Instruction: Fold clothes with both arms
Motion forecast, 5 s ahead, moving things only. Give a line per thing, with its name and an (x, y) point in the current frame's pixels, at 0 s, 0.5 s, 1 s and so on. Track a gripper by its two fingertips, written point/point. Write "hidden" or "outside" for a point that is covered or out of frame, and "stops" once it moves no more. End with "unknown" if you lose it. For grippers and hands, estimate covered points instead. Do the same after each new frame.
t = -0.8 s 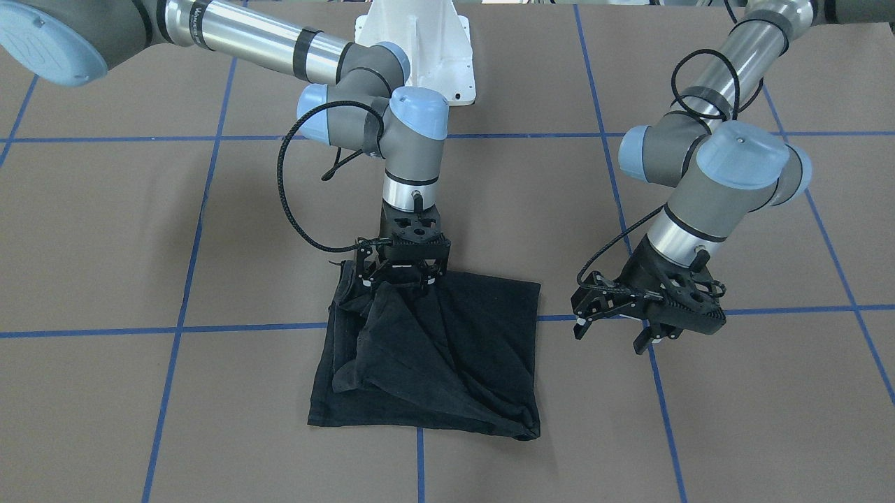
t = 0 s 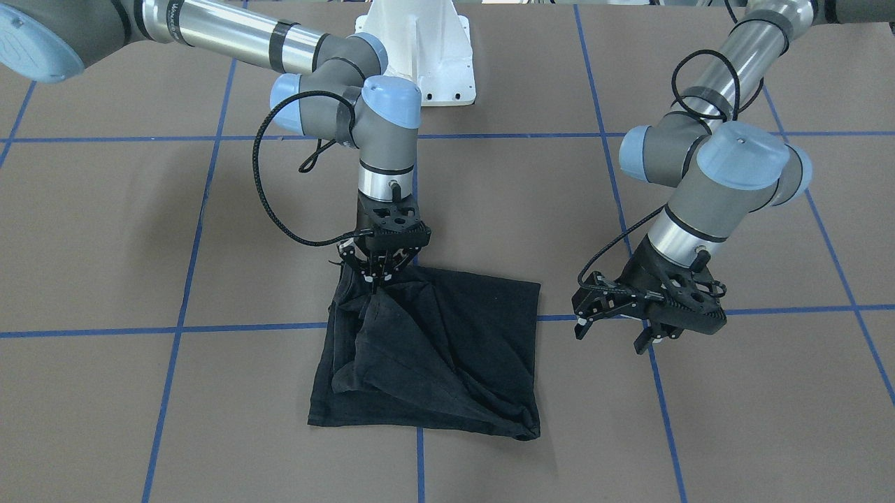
black folded garment: (431, 352) (431, 353) (424, 360) (416, 367) (408, 374) stops
robot's left gripper: (635, 350)/(580, 336) (636, 350)/(581, 336) (635, 350)/(581, 335) (636, 349)/(581, 335) (644, 340)/(588, 327) (692, 291)/(632, 275) (782, 252)/(715, 242) outside/(876, 227) outside outside outside
robot's right gripper: (380, 291)/(373, 292) (353, 322)/(352, 322) (314, 400)/(313, 400) (312, 414)/(289, 415) (318, 401)/(254, 405) (219, 347)/(148, 354) (86, 301)/(12, 311) outside outside outside outside

